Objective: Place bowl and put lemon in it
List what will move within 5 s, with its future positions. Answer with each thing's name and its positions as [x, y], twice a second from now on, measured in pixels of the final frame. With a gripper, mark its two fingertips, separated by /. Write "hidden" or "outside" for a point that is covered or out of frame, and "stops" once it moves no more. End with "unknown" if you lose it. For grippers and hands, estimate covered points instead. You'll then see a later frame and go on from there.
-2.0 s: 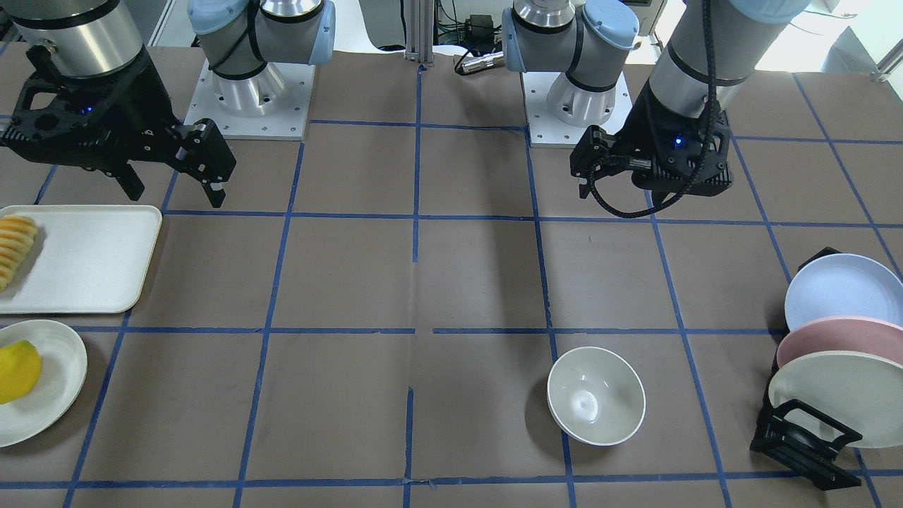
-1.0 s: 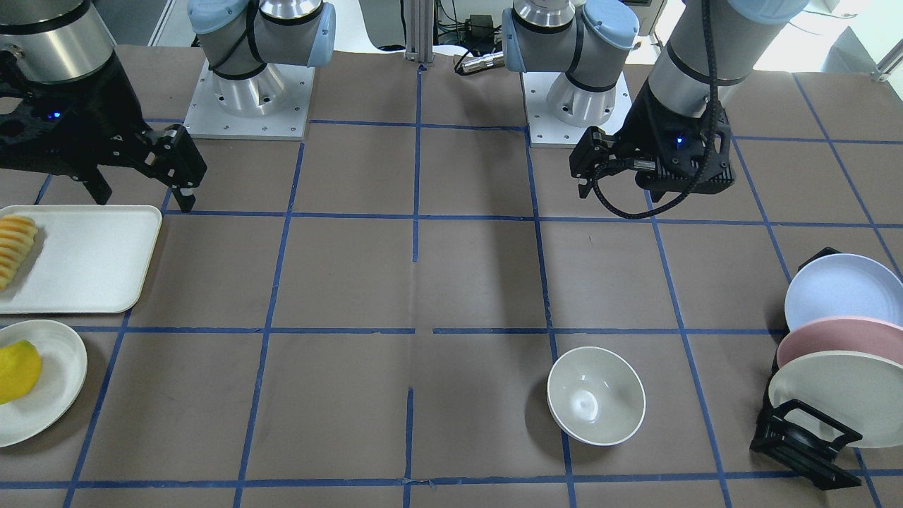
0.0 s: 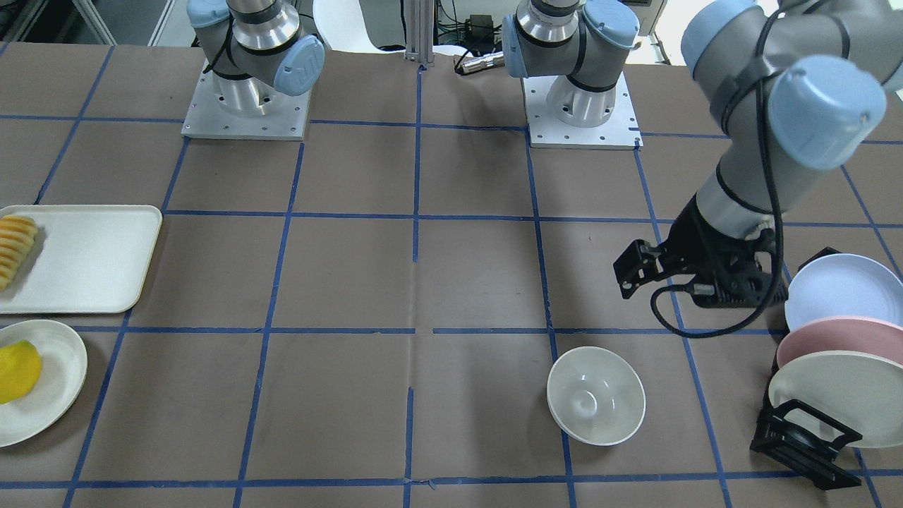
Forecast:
white bowl: [595, 397] [595, 397] [595, 397] [594, 397] [565, 387] [505, 365] [445, 343] [411, 331] stops
yellow lemon: [14, 371] [14, 371] [14, 371] [12, 370] [14, 344] [21, 288] [27, 231] [64, 205] [136, 215] [209, 226] [277, 256]
robot's left gripper: [687, 294]/[626, 295] [674, 379]/[616, 376] [672, 402]/[619, 399] [646, 405]/[616, 403] [621, 405]/[621, 405] [556, 388]/[556, 388] [464, 350]/[464, 350] [451, 338]/[451, 338] [449, 338]/[441, 337] [511, 336]/[458, 333] [612, 297]/[549, 291]
robot's right gripper: outside outside [23, 368]/outside [36, 376]/outside [20, 371]/outside outside [16, 213]/outside [112, 209]/[68, 205] [226, 207]/[183, 201] [250, 219]/[208, 213] [327, 288]/[289, 282]

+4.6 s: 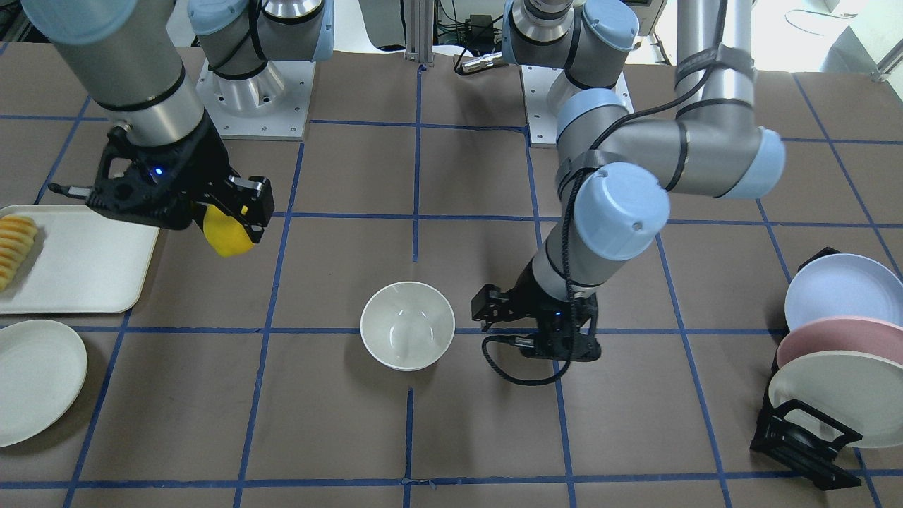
yellow lemon: [229, 229] [296, 266] [363, 304] [412, 332] stops
robot's left gripper: [540, 330]/[483, 326] [624, 280]/[559, 273] [636, 225]/[569, 216] [632, 208]/[567, 200] [646, 201]/[580, 194] [641, 208]/[576, 201] [642, 207]/[577, 200] [640, 205]/[575, 198] [657, 185]/[591, 180] [658, 175]/[591, 170] [660, 174]/[593, 170]
robot's right gripper: [259, 234]/[218, 228] [364, 304]/[326, 299] [419, 326]/[385, 324] [429, 333]/[396, 332] [435, 330]/[384, 330] [403, 262]/[340, 259] [294, 179]/[224, 175] [270, 164]/[198, 159] stops

